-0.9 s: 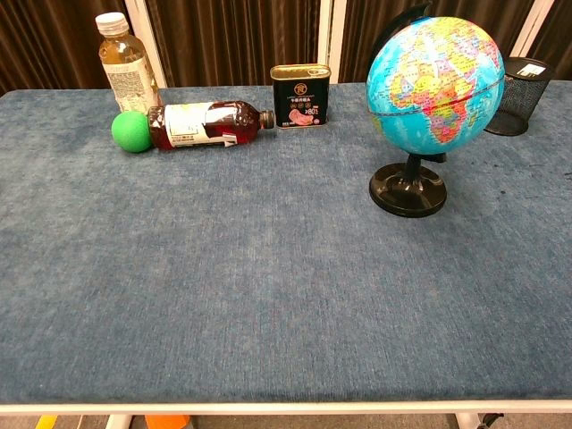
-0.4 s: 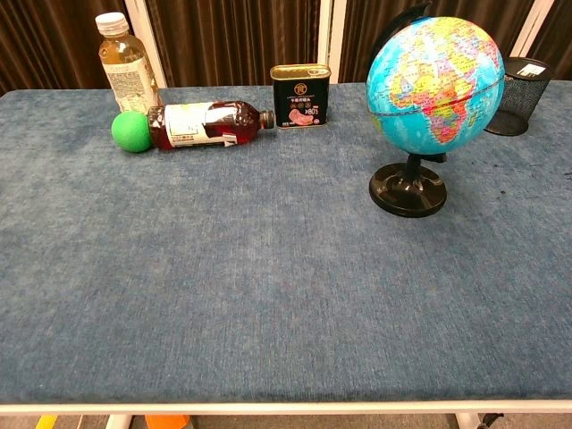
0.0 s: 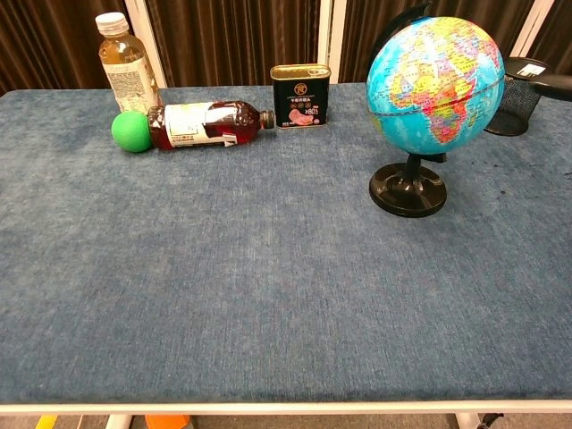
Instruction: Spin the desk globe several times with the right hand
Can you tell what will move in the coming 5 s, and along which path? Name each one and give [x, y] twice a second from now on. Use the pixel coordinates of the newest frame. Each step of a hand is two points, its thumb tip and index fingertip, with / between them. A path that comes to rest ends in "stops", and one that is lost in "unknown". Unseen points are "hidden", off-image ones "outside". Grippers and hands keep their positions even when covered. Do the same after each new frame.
desk globe on black stand: [431, 102] [431, 102] [433, 101] [442, 97] [428, 101] [430, 102] [431, 102] [431, 100] [434, 96] [434, 99] [432, 102]
right black robot hand: [570, 89]/[530, 82] [542, 43]/[421, 81] [539, 49]/[427, 88] [568, 58]/[460, 81] [570, 61]/[501, 69] [570, 66]/[491, 73] [570, 63]/[467, 80] [569, 55]/[462, 77] [570, 51]/[489, 66] [570, 49]/[522, 51] [570, 56]/[509, 63]

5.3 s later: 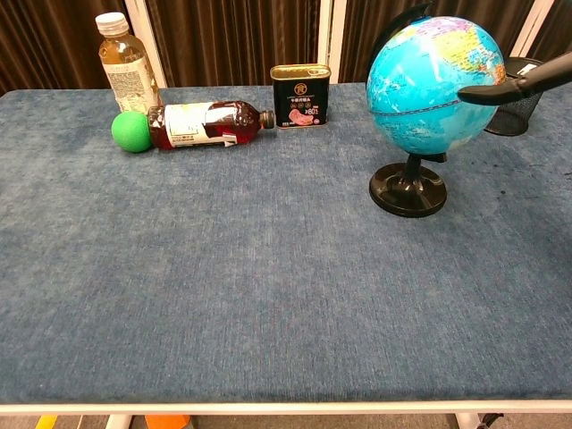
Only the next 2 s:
right black robot hand: [570, 70]/[460, 94] [569, 63]/[460, 87] [570, 70]/[498, 78] [570, 63]/[522, 63] outside

